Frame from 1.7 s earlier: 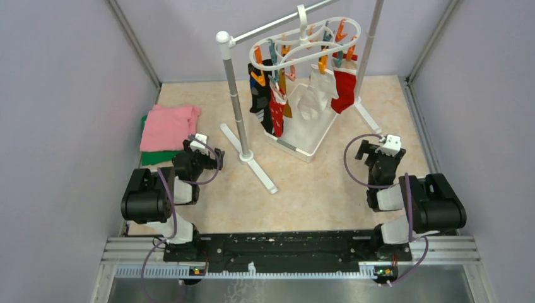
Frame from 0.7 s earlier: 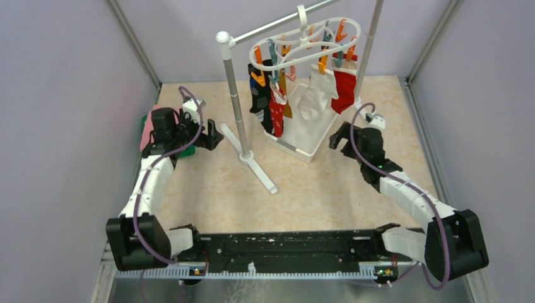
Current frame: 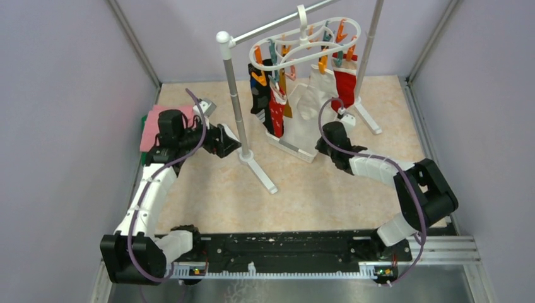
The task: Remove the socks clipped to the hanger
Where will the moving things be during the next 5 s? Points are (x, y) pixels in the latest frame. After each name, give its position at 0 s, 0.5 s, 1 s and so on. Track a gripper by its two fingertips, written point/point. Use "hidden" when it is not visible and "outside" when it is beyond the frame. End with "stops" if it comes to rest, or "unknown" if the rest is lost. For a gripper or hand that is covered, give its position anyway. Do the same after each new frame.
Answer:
white plastic basket: (303, 123) (316, 146) (321, 155) stops
red Santa sock: (277, 110) (283, 113) (285, 114) (286, 113) (284, 113) (281, 115) (278, 119) (276, 123) stops
black sock: (262, 96) (271, 107) (275, 111) stops
mustard striped sock: (285, 92) (284, 92) (283, 92) (283, 91) (283, 90) (283, 90) (290, 88) (299, 84) (298, 84) (292, 87) (293, 86)
robot's left gripper: (226, 134)/(240, 143) (236, 148)/(246, 163) (250, 158)/(258, 174) (259, 135)/(269, 151) (256, 129)/(269, 146) (261, 130)/(271, 148) (266, 134)/(275, 150) (266, 135)/(275, 152) (266, 133)/(275, 151) (275, 143)/(276, 149) (275, 141)/(275, 141)
robot's right gripper: (319, 142)/(323, 143) (339, 161)/(340, 161) (341, 183)/(352, 189) (333, 151)/(358, 156) (286, 126)/(307, 118) (276, 113)/(280, 111) (281, 109)/(281, 109) (277, 124)/(277, 124) (276, 130)/(276, 130) (274, 129)/(275, 128) (276, 107)/(286, 99)

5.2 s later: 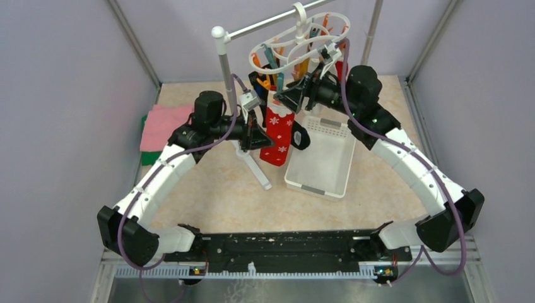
red Santa sock: (278, 129) (278, 130) (277, 131) (272, 149) (306, 182) (313, 191) stops
black sock: (278, 111) (278, 111) (278, 112) (277, 112) (273, 111) (284, 115) (287, 118) (294, 119) (291, 119) stops
mustard striped sock: (302, 82) (298, 85) (295, 87) (281, 90) (284, 90) (293, 90) (278, 85) (292, 85) (268, 84) (285, 95) (274, 92)
robot's left gripper: (275, 143)/(275, 143) (275, 145)/(275, 145) (274, 145)/(274, 145) (275, 147)/(275, 147) (307, 169)/(309, 181) (297, 153)/(302, 177) (268, 135)/(282, 156) (280, 128)/(284, 132) (288, 130)/(288, 130) (286, 135)/(286, 135) (285, 137)/(285, 137)
robot's right gripper: (274, 95)/(285, 86) (267, 86)/(277, 79) (270, 82)/(274, 79) (274, 76)/(276, 74) (276, 78)/(279, 76) (301, 79)/(304, 78) (306, 80)/(309, 78) (312, 80)/(316, 78) (316, 120)/(333, 117) (312, 186)/(330, 184) (308, 184)/(324, 186)

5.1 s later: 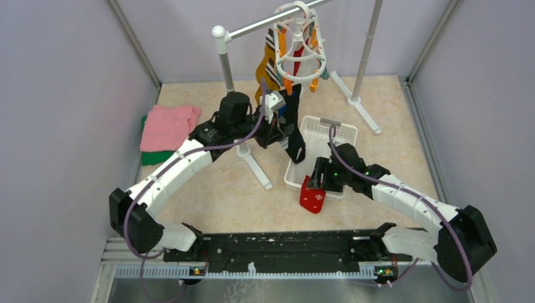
red Santa sock: (313, 193) (319, 168) stops
mustard striped sock: (270, 90) (287, 95) (270, 93) (281, 95) (272, 95) (276, 95) stops
robot's left gripper: (285, 136)/(285, 136) (285, 137)/(285, 137) (285, 144)/(285, 144) (283, 146)/(283, 146) (271, 117)/(282, 134) (277, 93)/(291, 108) (275, 91)/(290, 103) (280, 86)/(295, 96) (289, 82)/(303, 90) (294, 82)/(297, 83) (288, 79)/(303, 88)
robot's right gripper: (308, 185)/(320, 187) (320, 158)/(320, 158) (315, 138)/(331, 139) (295, 109)/(308, 99) (285, 125)/(299, 111) (276, 139)/(294, 125) (272, 124)/(294, 118) (295, 117)/(298, 116) (289, 123)/(293, 122) (287, 124)/(290, 123) (288, 128)/(291, 127)

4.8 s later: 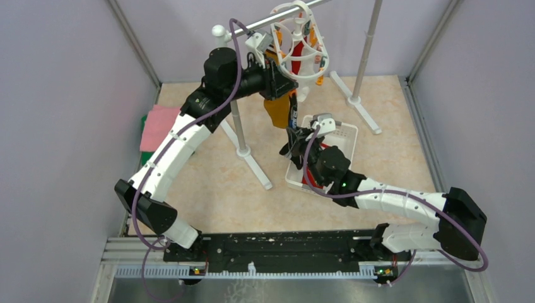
black sock: (293, 131) (292, 133) (292, 130) (288, 131) (291, 131) (294, 130) (294, 130) (294, 136) (294, 138) (295, 138) (298, 147)
robot's left gripper: (294, 81)/(298, 84) (277, 99)/(294, 111) (275, 140)/(286, 156) (277, 154)/(287, 167) (284, 153)/(284, 153) (286, 149)/(286, 149) (287, 141)/(287, 141) (292, 158)/(292, 158) stops
robot's right gripper: (287, 126)/(290, 125) (286, 130)/(289, 129) (286, 122)/(288, 122) (280, 122)/(282, 122) (283, 121)/(286, 121) (277, 115)/(293, 113) (274, 105)/(295, 102) (272, 80)/(294, 79) (267, 78)/(289, 77) (272, 79)/(291, 77) (283, 75)/(288, 75)

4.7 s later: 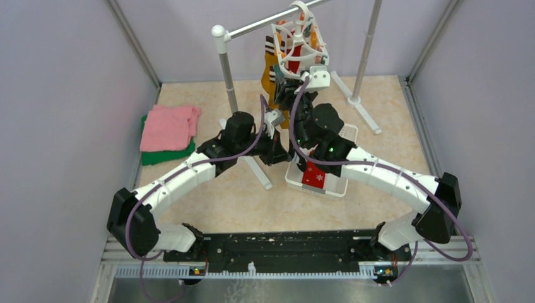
black sock: (295, 138) (300, 155) (306, 169) (315, 172) stops
mustard striped sock: (279, 98) (284, 96) (287, 94) (290, 97) (297, 100) (299, 100) (298, 101) (298, 103) (299, 108) (299, 111) (315, 112)
robot's left gripper: (291, 158)/(291, 158) (291, 159)/(291, 159) (312, 166)/(312, 166) (306, 158)/(316, 177) (278, 142)/(292, 159) (295, 113)/(311, 124) (301, 116)/(301, 116) (301, 119)/(301, 119) (305, 125)/(305, 125) (300, 120)/(301, 120) (291, 120)/(304, 131)
robot's right gripper: (277, 75)/(289, 74) (293, 68)/(298, 68) (304, 71)/(309, 70) (311, 71)/(316, 71) (324, 70)/(329, 70) (324, 72)/(328, 72) (324, 73)/(328, 73) (329, 82)/(345, 82) (302, 110)/(318, 104) (293, 106)/(293, 106) (327, 92)/(327, 92)

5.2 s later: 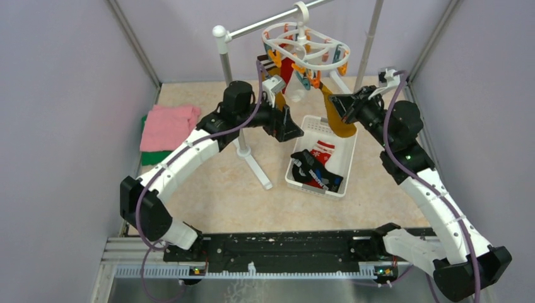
mustard striped sock: (337, 111) (339, 102) (314, 112) (307, 118) (303, 119) (303, 114) (313, 117) (316, 121) (315, 122) stops
robot's left gripper: (289, 120)/(303, 132) (291, 123)/(304, 133) (291, 123)/(303, 136) (290, 125)/(301, 139) (298, 128)/(302, 142) (298, 135)/(298, 135) (313, 144)/(313, 144) (316, 145)/(316, 145) (312, 145)/(312, 145) stops
robot's right gripper: (331, 95)/(331, 95) (349, 99)/(349, 99) (325, 111)/(325, 111) (308, 112)/(308, 112) (305, 110)/(305, 110) (309, 107)/(311, 108) (325, 93)/(333, 92) (281, 79)/(295, 77) (286, 75)/(301, 73) (298, 75)/(312, 74) (295, 68)/(307, 68)

